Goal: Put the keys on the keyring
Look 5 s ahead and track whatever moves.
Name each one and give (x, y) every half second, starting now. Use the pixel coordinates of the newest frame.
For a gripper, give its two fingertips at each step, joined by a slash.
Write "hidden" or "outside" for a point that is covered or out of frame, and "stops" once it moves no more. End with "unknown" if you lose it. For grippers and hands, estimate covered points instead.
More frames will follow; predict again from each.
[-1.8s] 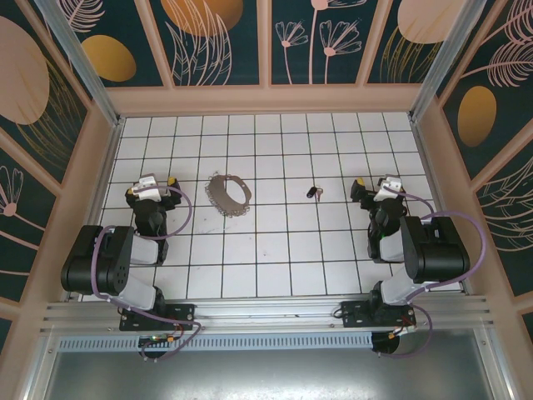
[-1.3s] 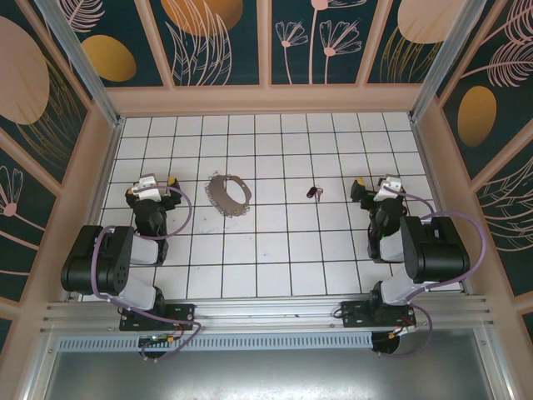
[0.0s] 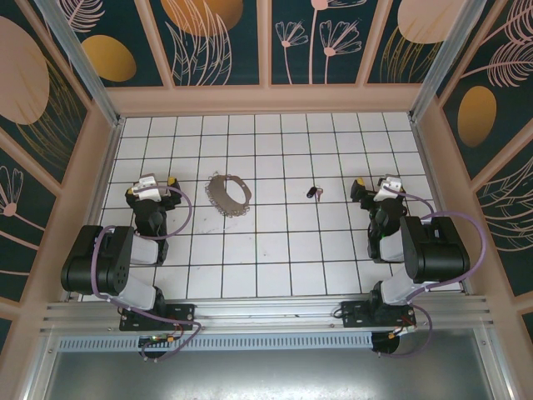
robot's left gripper: (139, 185)/(168, 179) (139, 185)/(168, 179) (133, 170)/(164, 163) (179, 167)/(204, 165) (205, 179)/(227, 181) (218, 189)/(241, 192) (211, 202)/(234, 201) (205, 209)/(229, 207) (201, 210)/(226, 207) (198, 211)/(222, 207) (195, 210)/(218, 205)
robot's right gripper: (362, 179)/(391, 184) (362, 179)/(391, 184) (368, 161)/(398, 168) (332, 182)/(361, 183) (307, 202)/(333, 198) (292, 216)/(314, 207) (280, 223)/(299, 215) (269, 218)/(285, 212) (263, 219)/(278, 212) (261, 216)/(272, 211) (245, 207)/(253, 204)

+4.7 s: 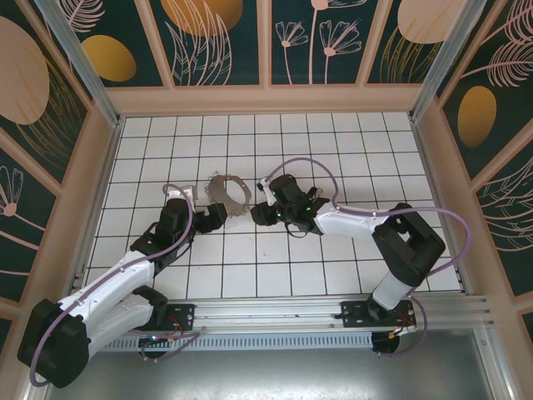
metal key holder with rings: (228, 194) (228, 194) (228, 194) (228, 194) (228, 194) (228, 193) (238, 206) (246, 217) (248, 221) stops
robot's right gripper: (254, 212)/(264, 208) (240, 208)/(246, 205) (237, 212)/(243, 209) (237, 213)/(242, 211) (237, 214)/(241, 212) (239, 213)/(239, 213) (249, 219)/(249, 219) (264, 240)/(264, 240) stops

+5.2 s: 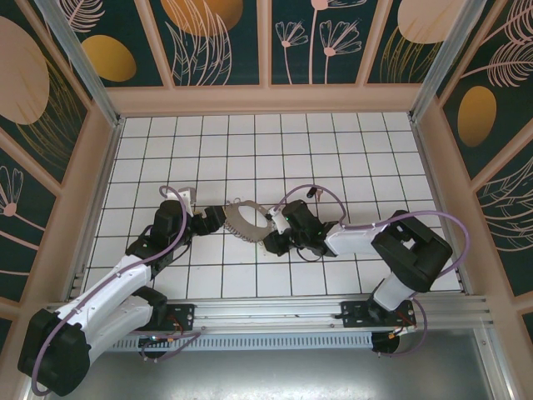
robot's right gripper: (265, 242)/(267, 240) (263, 242)/(268, 239) (258, 240)/(262, 236) (258, 242)/(262, 239) (257, 242)/(262, 239) (255, 240)/(260, 237) (255, 237)/(259, 235) (257, 236)/(257, 236) (263, 237)/(263, 237) (263, 241)/(264, 240) (263, 244)/(265, 242)

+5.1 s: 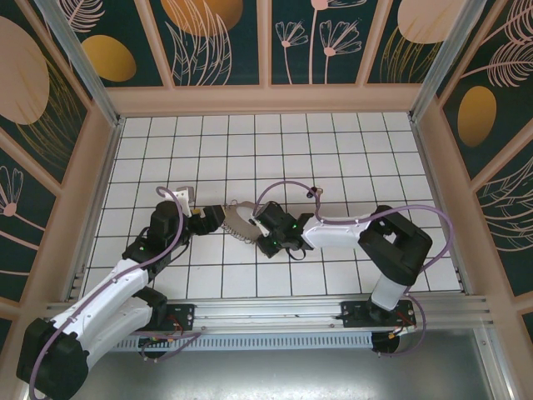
metal key holder with rings: (245, 222) (245, 222) (246, 226) (243, 227) (253, 223) (255, 224) (255, 228) (256, 233) (256, 236) (258, 239) (259, 240)
robot's left gripper: (200, 211)/(221, 208) (200, 211)/(220, 208) (211, 205)/(227, 205) (234, 203)/(241, 209) (257, 216)/(261, 222) (259, 218)/(265, 227) (259, 212)/(264, 223) (260, 220)/(263, 230) (261, 224)/(262, 231) stops
robot's right gripper: (263, 244)/(265, 242) (263, 243)/(263, 243) (268, 232)/(268, 232) (265, 225)/(265, 225) (271, 214)/(271, 214) (271, 214)/(271, 214) (267, 221)/(267, 221) (266, 226)/(266, 226) (266, 229)/(266, 229) stops

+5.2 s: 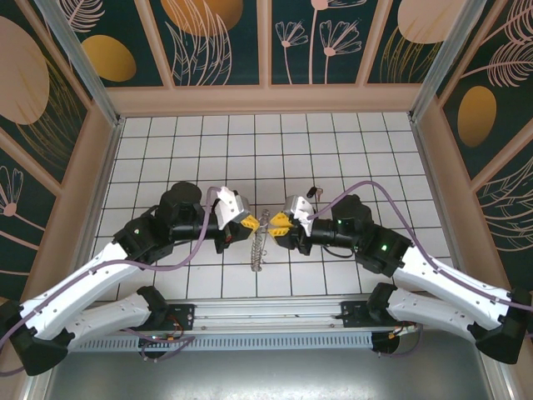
metal key holder with rings: (260, 241) (265, 237) (265, 245) (265, 250) (262, 252) (265, 254) stops
robot's left gripper: (258, 225)/(258, 225) (260, 224)/(260, 224) (262, 235)/(262, 235) (262, 239)/(262, 239) (263, 241)/(263, 241) (263, 238)/(264, 246) (267, 240)/(267, 242) (267, 236)/(268, 242) (267, 238)/(267, 241) (267, 239)/(267, 239) (263, 237)/(263, 237)
robot's right gripper: (269, 231)/(271, 223) (271, 233)/(274, 225) (268, 238)/(270, 229) (265, 244)/(266, 239) (265, 242)/(265, 242) (268, 242)/(268, 242) (267, 244)/(267, 244) (268, 243)/(268, 243) (270, 242)/(270, 242) (270, 240)/(272, 231) (272, 240)/(275, 231)

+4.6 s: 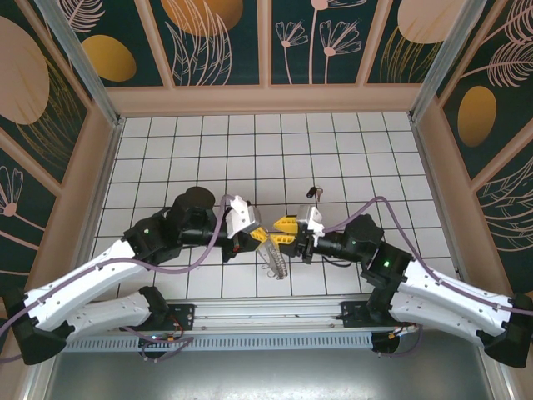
robot's left gripper: (267, 238)/(267, 238) (262, 237)/(262, 237) (260, 241)/(260, 241) (260, 242)/(260, 242) (257, 238)/(259, 246) (264, 237)/(265, 249) (267, 239)/(268, 246) (268, 243)/(268, 243) (263, 242)/(263, 242) stops
robot's right gripper: (271, 236)/(274, 227) (270, 245)/(273, 235) (268, 246)/(271, 237) (263, 242)/(263, 242) (269, 243)/(269, 243) (270, 245)/(270, 245) (271, 246)/(271, 246) (269, 246)/(270, 238) (269, 241)/(271, 233) (269, 250)/(271, 241) (266, 248)/(268, 240)

